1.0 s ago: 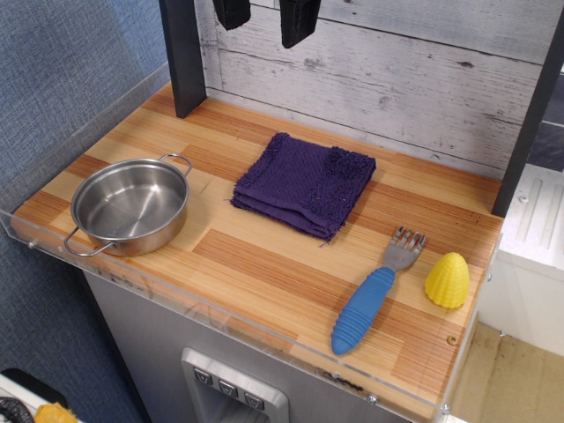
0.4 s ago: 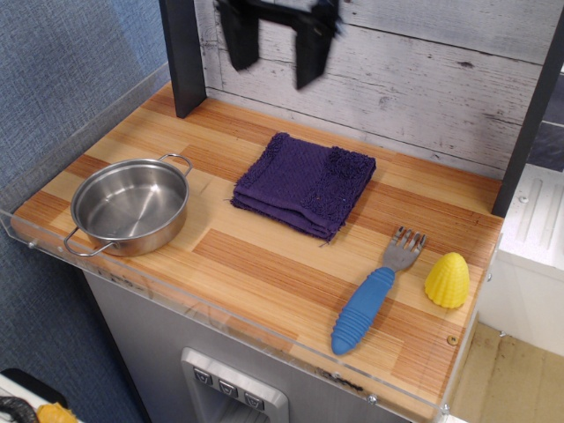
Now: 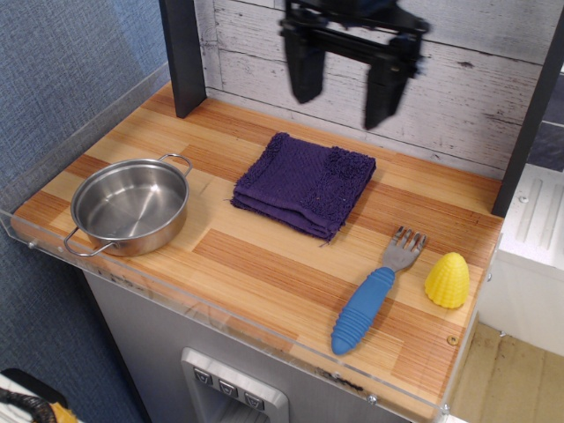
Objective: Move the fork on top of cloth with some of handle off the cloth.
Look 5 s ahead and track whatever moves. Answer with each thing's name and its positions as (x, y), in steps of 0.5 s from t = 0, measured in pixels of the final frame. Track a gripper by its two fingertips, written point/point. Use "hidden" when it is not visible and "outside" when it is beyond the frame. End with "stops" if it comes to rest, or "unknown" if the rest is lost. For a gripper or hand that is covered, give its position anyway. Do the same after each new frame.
blue-handled fork: (376, 290) (376, 290) (376, 290) (376, 290) (376, 290) (379, 293) (392, 308) (371, 265) (360, 188) (316, 135) (300, 132)
yellow toy corn: (448, 281) (448, 281) (448, 281) (448, 281) (448, 281) (450, 283) (459, 291) (452, 291) stops
black robot gripper: (308, 100)/(374, 126) (352, 143)/(425, 179) (357, 201)/(429, 242) (326, 256)/(387, 298) (316, 280)/(373, 323) (337, 315)/(389, 355) (363, 315)/(399, 343) (340, 276)/(372, 299) (330, 203)/(363, 221) (293, 150)/(323, 163) (277, 148)/(306, 161)

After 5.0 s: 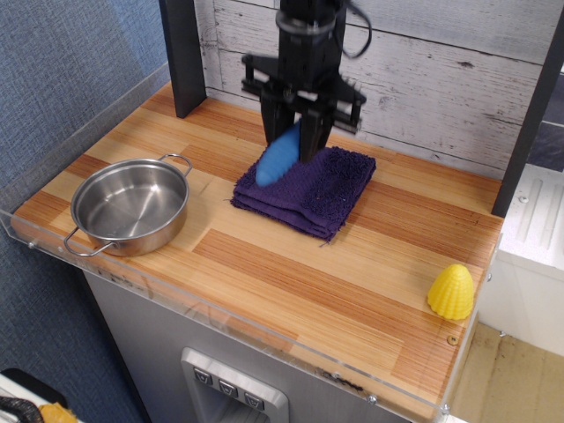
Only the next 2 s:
blue-handled fork: (300, 132) (298, 163) (296, 194) stops
black robot gripper: (277, 148)/(306, 161) (273, 178)/(303, 191) (269, 207)/(300, 221) (258, 157)/(307, 178) (249, 76)/(308, 99)

